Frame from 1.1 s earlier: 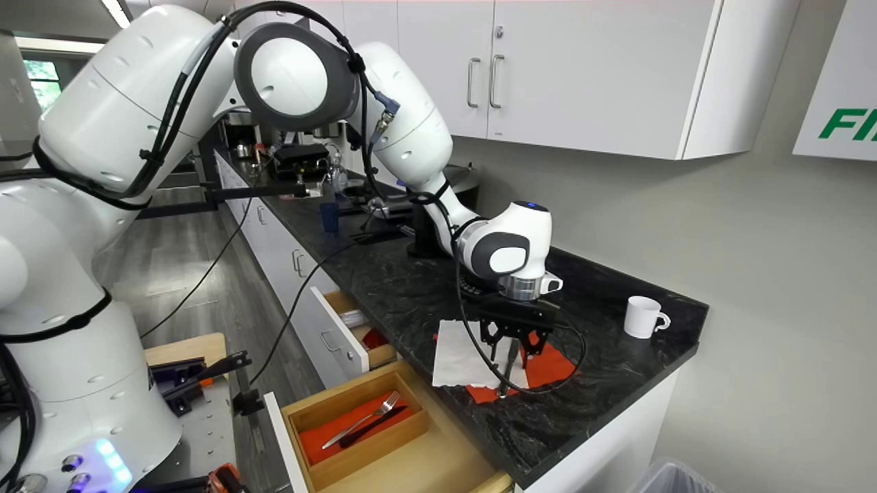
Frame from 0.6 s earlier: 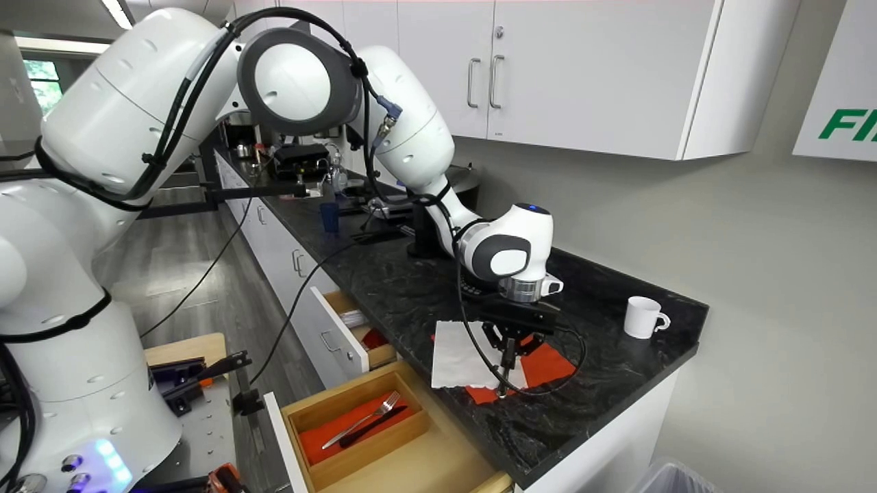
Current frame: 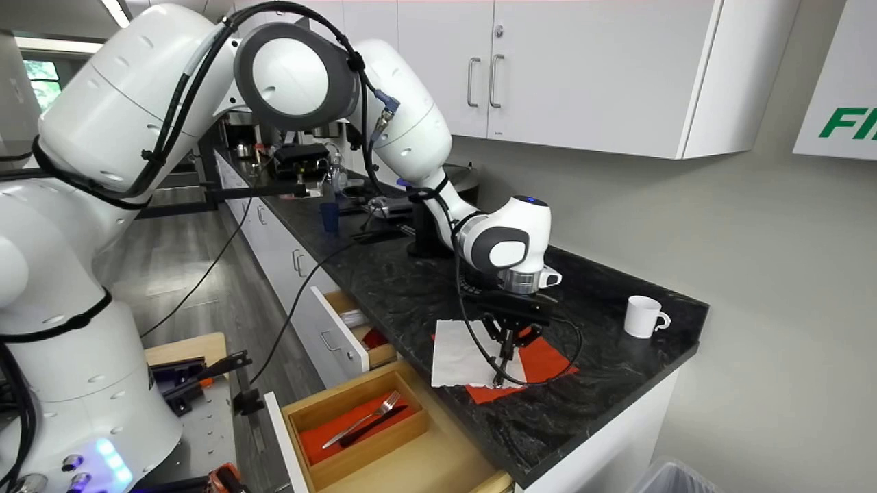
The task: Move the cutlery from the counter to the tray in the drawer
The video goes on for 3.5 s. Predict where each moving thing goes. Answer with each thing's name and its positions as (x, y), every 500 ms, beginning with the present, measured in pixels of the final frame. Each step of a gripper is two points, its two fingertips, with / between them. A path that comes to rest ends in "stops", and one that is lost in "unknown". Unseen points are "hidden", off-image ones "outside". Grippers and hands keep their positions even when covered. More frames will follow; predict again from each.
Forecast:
silver table knife: (506, 356) (467, 351) (429, 346) (398, 350) (371, 359) (347, 368) (336, 375) (369, 421)
gripper: (511, 359)/(505, 358) (488, 332)/(483, 330) (446, 332)/(441, 329) (398, 348)/(393, 345) (377, 359)/(372, 355) (359, 369)/(356, 365) (346, 377)/(343, 373) (351, 382)/(341, 367)

